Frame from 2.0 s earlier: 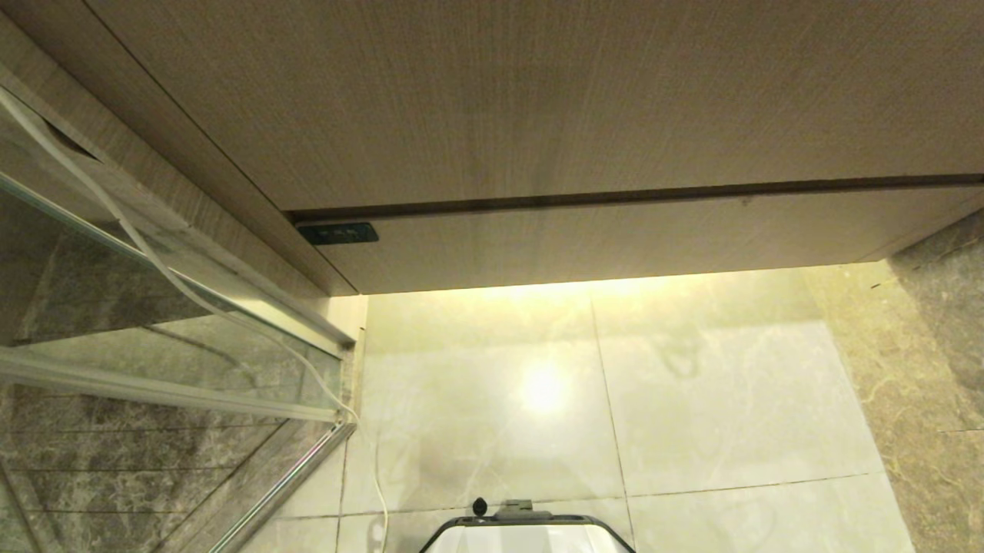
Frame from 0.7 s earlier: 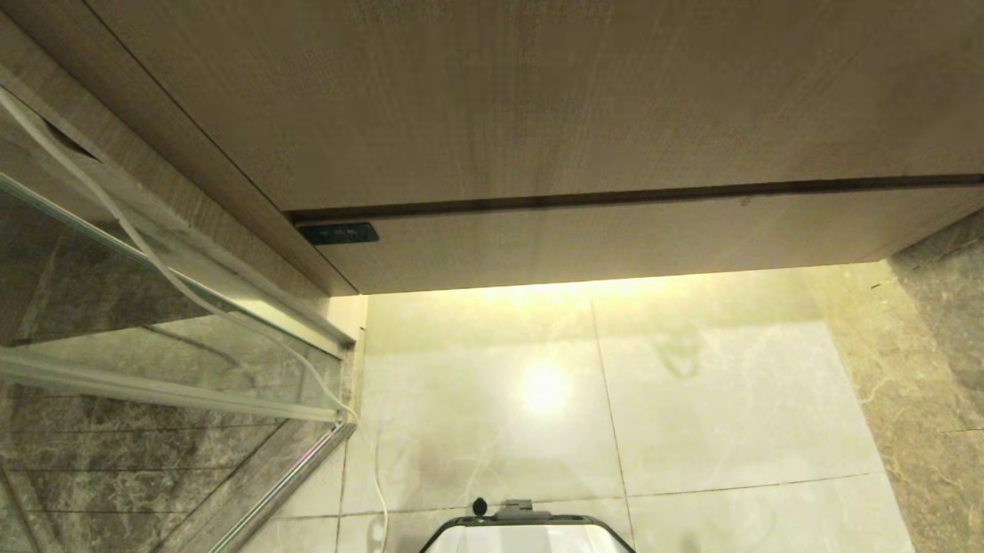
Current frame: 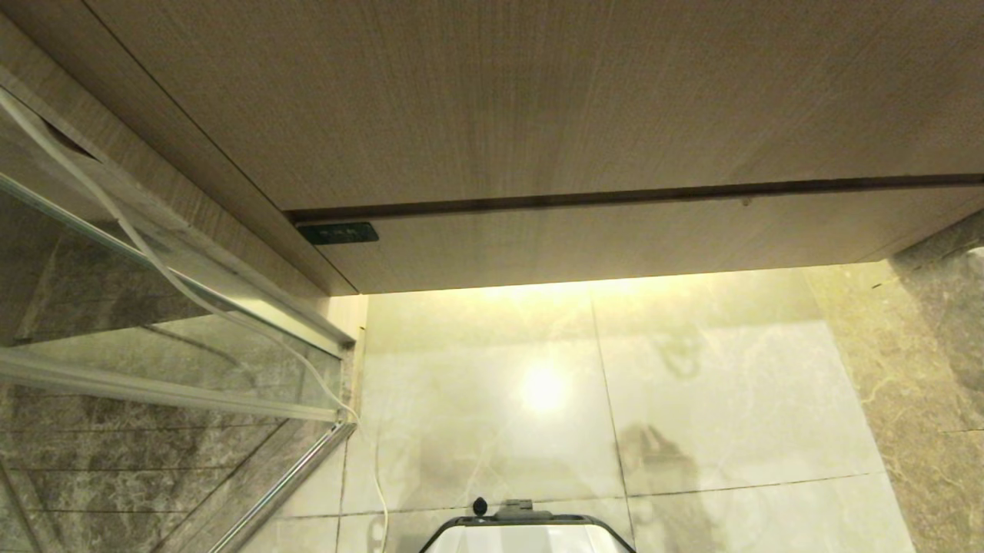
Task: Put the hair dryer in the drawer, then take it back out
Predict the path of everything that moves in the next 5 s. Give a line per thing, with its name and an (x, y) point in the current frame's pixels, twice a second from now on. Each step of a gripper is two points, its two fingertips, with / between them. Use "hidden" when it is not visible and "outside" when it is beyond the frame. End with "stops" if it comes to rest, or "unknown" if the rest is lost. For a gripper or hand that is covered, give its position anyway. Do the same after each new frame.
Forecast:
robot's right gripper: (959, 266)/outside (834, 321)/(883, 263) (758, 305)/(802, 241) (712, 268)/(753, 201) (700, 290)/(731, 224) (686, 286)/(712, 221) (700, 290)/(719, 218) (704, 282)/(719, 208) (696, 276)/(710, 205) (689, 283)/(706, 217) (699, 300)/(726, 247)

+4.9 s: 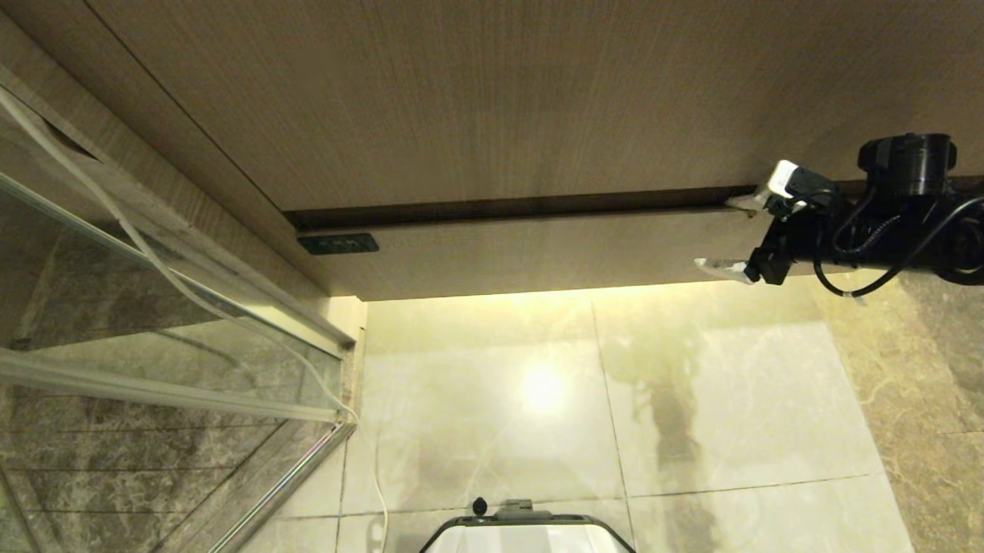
wooden drawer: (624, 247) (626, 255) (628, 263) (629, 271) (631, 276) (632, 281) (633, 293) (635, 305) (638, 323) (640, 340) (643, 354)
robot's right gripper: (696, 294)/(723, 240) (712, 306)/(744, 254) (743, 325)/(774, 267) (829, 405)/(855, 328) (852, 357)/(901, 296) (868, 349)/(915, 317) (971, 352)/(974, 351) outside outside outside outside

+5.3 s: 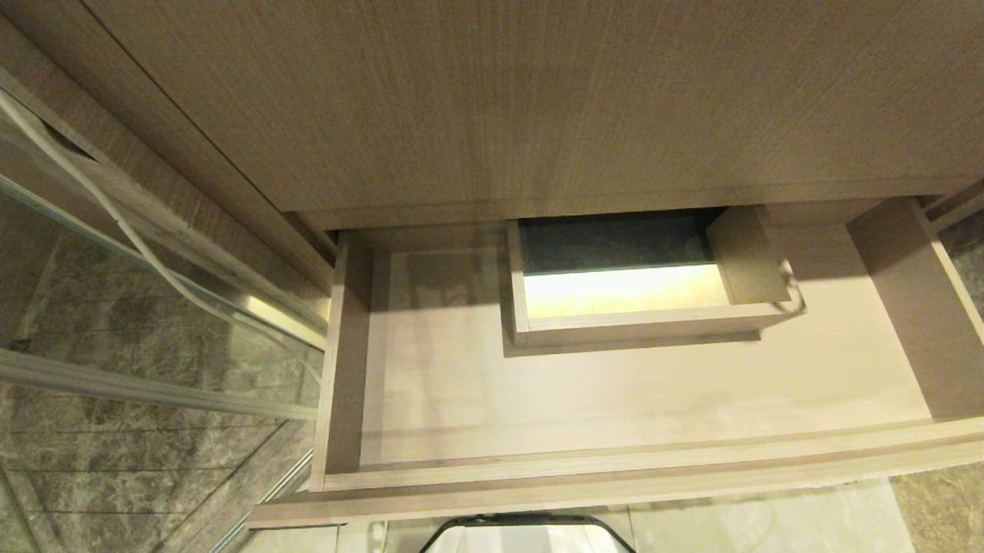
wooden drawer: (644, 359) (644, 359) (644, 359) (655, 364) (689, 377) (719, 388) (709, 389) (668, 384) (624, 376) stops
white hair dryer: hidden hidden hidden hidden hidden hidden hidden (942, 7) (855, 5) (849, 21) (820, 66)

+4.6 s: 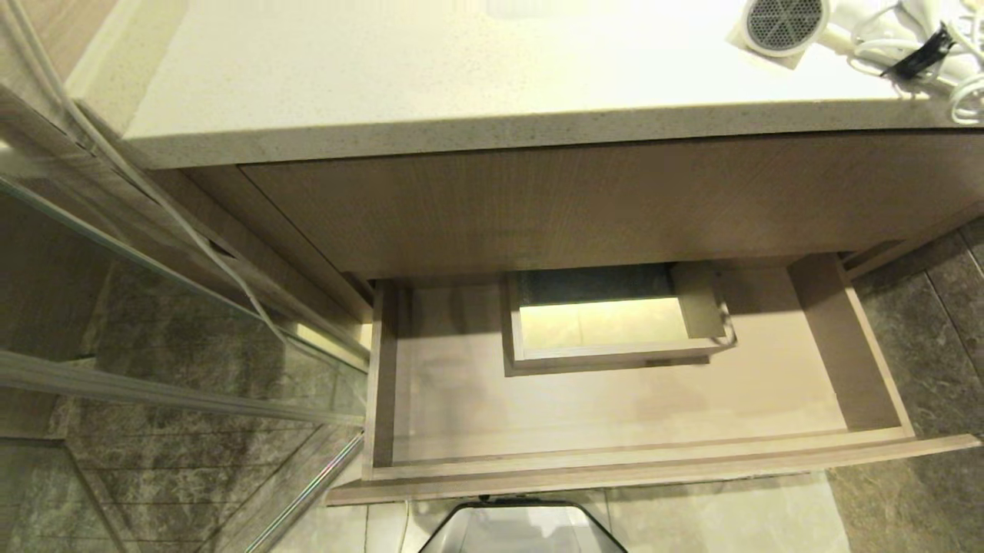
wooden drawer: (623, 378) (616, 381) (643, 397) (677, 414) (661, 406) (626, 390) (614, 389) (601, 389) (595, 402) (600, 429) (603, 439)
white hair dryer: (847, 26) (814, 76) (871, 135) (950, 173) (905, 160) (815, 131) (788, 127) (760, 124) (753, 139) (772, 180) (780, 197)

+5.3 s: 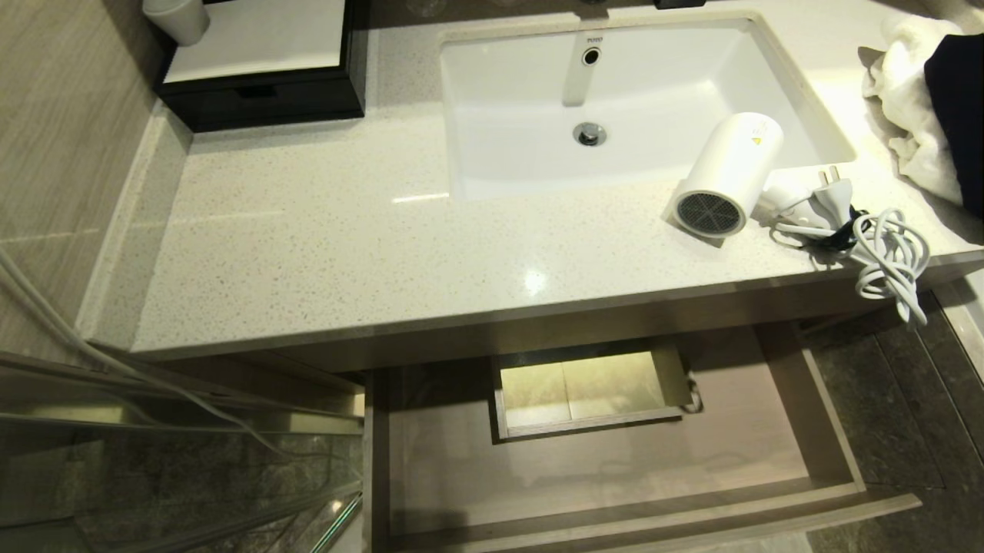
robot's right gripper: outside outside outside outside (960, 260)/(962, 259) (856, 250)/(900, 224) (812, 240)/(862, 191) (784, 254)/(830, 201) (766, 260)/(809, 207) (773, 246)/(799, 214) (781, 243)/(802, 216)

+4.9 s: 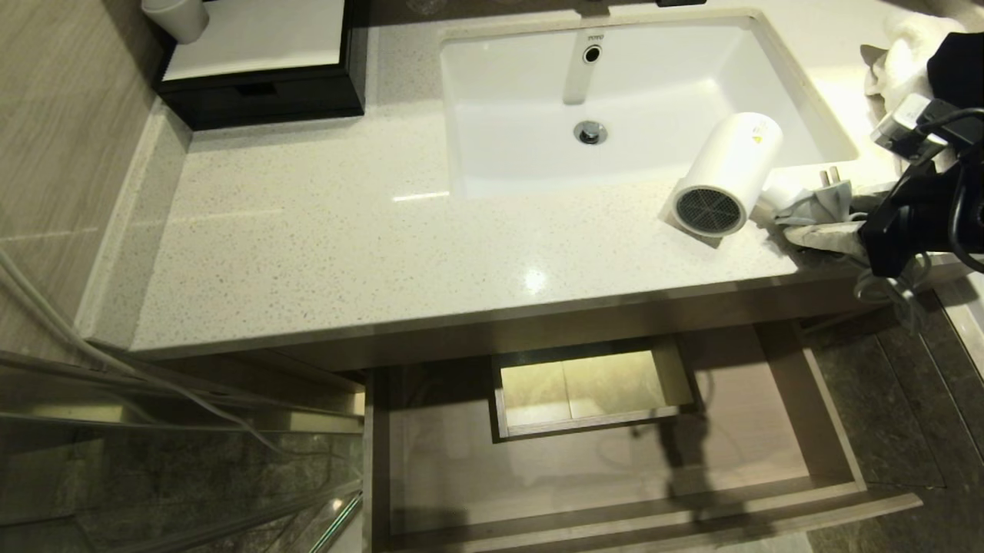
wooden drawer: (603, 439) (603, 439) (603, 439) (598, 425) (593, 389) (588, 352) (588, 337) (588, 327) (589, 318) (593, 318) (599, 323)
white hair dryer: (778, 195) (808, 184) (838, 181) (906, 207) (937, 225) (966, 242) (967, 267) (962, 293) (956, 320) stops
robot's right gripper: (778, 243)/(799, 217) (809, 229)/(833, 200) (845, 230)/(873, 199) (925, 266)/(957, 228) outside outside outside outside outside outside outside

